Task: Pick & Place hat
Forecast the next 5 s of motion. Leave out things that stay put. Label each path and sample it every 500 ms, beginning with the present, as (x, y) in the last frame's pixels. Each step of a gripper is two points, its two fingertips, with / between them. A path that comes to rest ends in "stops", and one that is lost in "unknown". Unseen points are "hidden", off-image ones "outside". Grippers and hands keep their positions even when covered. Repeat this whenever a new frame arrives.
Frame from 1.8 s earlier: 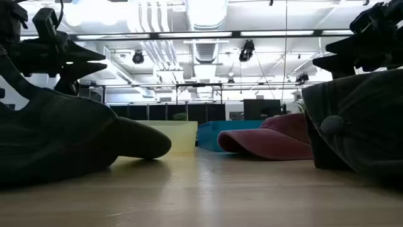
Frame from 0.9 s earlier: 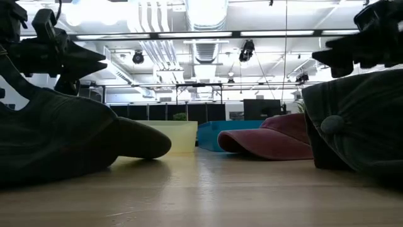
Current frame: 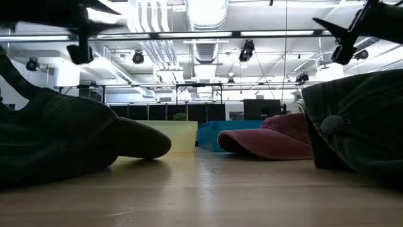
maroon baseball cap: (275, 137) (275, 137) (275, 137) (284, 131) (293, 110) (255, 56) (223, 59) (215, 70) (208, 79) (211, 62) (176, 38)
dark grey baseball cap with buckle: (62, 132) (62, 132) (62, 132) (111, 129) (149, 126) (149, 126) (149, 126) (141, 127) (131, 128) stops
maroon baseball cap: hidden hidden hidden hidden (37, 158) (37, 158) (37, 158) (31, 159) (25, 161) stops
robot's left gripper: (135, 42)/(137, 35) (192, 102)/(203, 88) (211, 137)/(229, 117) (260, 137)/(273, 116) (302, 87)/(303, 86) (221, 22)/(221, 22) (177, 36)/(177, 36) (166, 60)/(165, 61) (143, 102)/(142, 103) (148, 49)/(148, 50) (156, 9)/(156, 9)
robot's right gripper: outside/(311, 20) (313, 51)/(314, 75) (324, 81)/(329, 105) (326, 108)/(335, 129) (329, 100)/(337, 123) (347, 17)/(339, 49) (322, 0)/(315, 22) (282, 61)/(285, 79) (249, 99)/(258, 120) (222, 27)/(228, 52) outside/(274, 5)

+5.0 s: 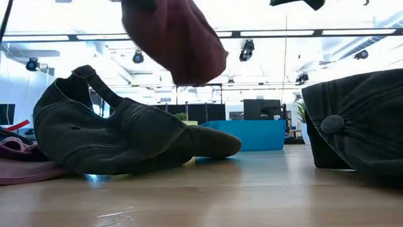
maroon baseball cap: (176, 38) (186, 52) (170, 75) (154, 98) (145, 112) hidden hidden hidden hidden hidden hidden
robot's left gripper: (156, 9)/(156, 9) (171, 31)/(172, 31) (149, 70)/(150, 70) (151, 93)/(153, 91) (159, 103)/(169, 92) (169, 42)/(181, 29) (155, 69)/(162, 65) (146, 116)/(149, 113) (148, 133)/(150, 133) (145, 132)/(145, 132) (150, 108)/(150, 108)
robot's right gripper: outside/(274, 5) (295, 39)/(306, 54) (301, 46)/(312, 62) (301, 48)/(312, 63) (301, 49)/(312, 64) (300, 45)/(310, 61) (284, 56)/(293, 73) (270, 89)/(286, 103) (268, 84)/(284, 98) (276, 92)/(293, 104) (280, 93)/(296, 106)

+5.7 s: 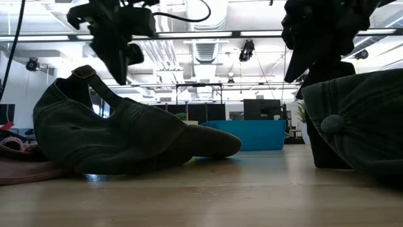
dark grey baseball cap with buckle: (129, 129) (129, 129) (129, 129) (146, 131) (163, 133) (179, 136) (172, 140) (167, 144) (169, 146) (155, 114) (165, 52)
maroon baseball cap: (22, 161) (22, 161) (22, 161) (29, 158) (37, 156) (44, 153) (42, 151) (41, 150) (43, 136) (52, 153) (57, 160)
robot's left gripper: (120, 83)/(119, 82) (130, 90)/(125, 81) (65, 45)/(55, 29) (98, 108)/(92, 100) (137, 147)/(135, 147) (194, 135)/(196, 134) (181, 96)/(181, 94) (146, 100)/(140, 86) (168, 164)/(167, 163) (156, 40)/(156, 25) outside
robot's right gripper: (288, 83)/(298, 98) (307, 69)/(314, 89) (274, 87)/(287, 108) (238, 130)/(257, 150) (222, 116)/(241, 139) (225, 138)/(246, 159) (228, 144)/(235, 151) (228, 143)/(228, 144) (229, 140)/(229, 141) (221, 98)/(222, 98) (214, 27)/(214, 28)

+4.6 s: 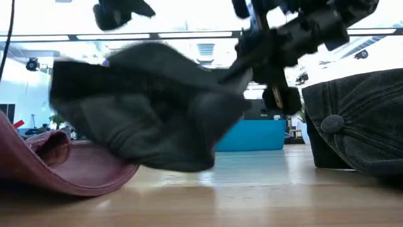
maroon baseball cap: hidden (154, 144) (154, 144) (154, 144) (150, 144) (146, 144) stops
dark grey baseball cap with buckle: (151, 106) (169, 39) (198, 57) (220, 95) (224, 115) (240, 122) (251, 132) (251, 139) (247, 140) (241, 141) (241, 141)
pale yellow plastic bin: hidden (154, 137) (154, 137) (154, 137) (149, 137) (145, 137) stops
blue plastic bin: (242, 136) (242, 136) (242, 136) (240, 136) (232, 136) (236, 136) (241, 136) (241, 136) (238, 136) (233, 136) (233, 136)
robot's left gripper: (152, 14)/outside outside outside (128, 2)/outside (127, 21)/(132, 11) (128, 26)/(132, 18) (130, 30)/(135, 22) (132, 31)/(137, 23) (133, 30)/(139, 22) (115, 49)/(117, 40) outside
robot's right gripper: (219, 81)/(219, 82) (211, 28)/(211, 28) (224, 46)/(224, 46) (243, 91)/(244, 91) (232, 110)/(232, 109) (245, 131)/(244, 126) (270, 114)/(264, 109) (267, 101)/(265, 101) (242, 132)/(242, 131) (235, 111)/(236, 109) (273, 78)/(269, 82)

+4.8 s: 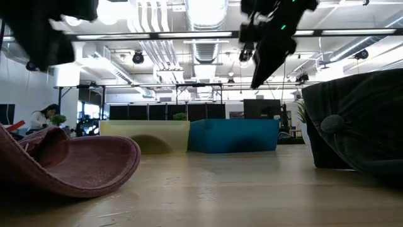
maroon baseball cap: (58, 161) (59, 161) (62, 159) (72, 152) (122, 143) (173, 135) (175, 135) (183, 135) (187, 120) (177, 98) (162, 103)
dark grey baseball cap with top button: (360, 124) (360, 124) (360, 124) (360, 124) (360, 124) (360, 124) (360, 124) (359, 127) (356, 130) (353, 129) (353, 129)
robot's left gripper: (40, 67)/(30, 51) outside (119, 134)/(107, 119) (45, 45)/(12, 15) (71, 169)/(46, 161) (204, 106)/(209, 97) (157, 115)/(159, 106) (190, 152)/(197, 146) (187, 88)/(192, 73) outside outside
robot's right gripper: (255, 87)/(253, 88) (293, 74)/(285, 80) (322, 37)/(305, 46) (321, 64)/(299, 68) (318, 81)/(291, 81) (310, 61)/(285, 61) (262, 78)/(242, 77) (266, 134)/(243, 125) (243, 136)/(242, 135) (216, 52)/(216, 52) (159, 18)/(159, 18)

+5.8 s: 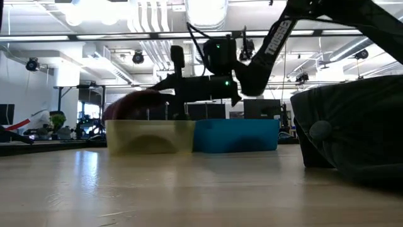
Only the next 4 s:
maroon baseball cap: (149, 144) (194, 135) (196, 143) (218, 143) (220, 143) (227, 143) stops
maroon baseball cap: (139, 110) (167, 113) (174, 113) (193, 112) (199, 112) (211, 112) (210, 119) (210, 119) (205, 122)
pale yellow plastic bin: (150, 137) (190, 130) (194, 136) (213, 136) (215, 136) (222, 136) (222, 136) (222, 136) (219, 136)
blue plastic bin: (234, 136) (259, 135) (267, 135) (282, 135) (284, 135) (290, 135) stops
robot's left gripper: outside outside outside outside outside outside (112, 1)/outside (127, 41)/(131, 36) (163, 97)/(167, 96)
robot's right gripper: (144, 92)/(144, 92) (169, 96)/(173, 100) (183, 103)/(190, 110) (203, 107)/(210, 112) (211, 110)/(225, 116) (232, 114)/(244, 113) (235, 112)/(247, 110) (222, 103)/(235, 104) (220, 122)/(233, 123)

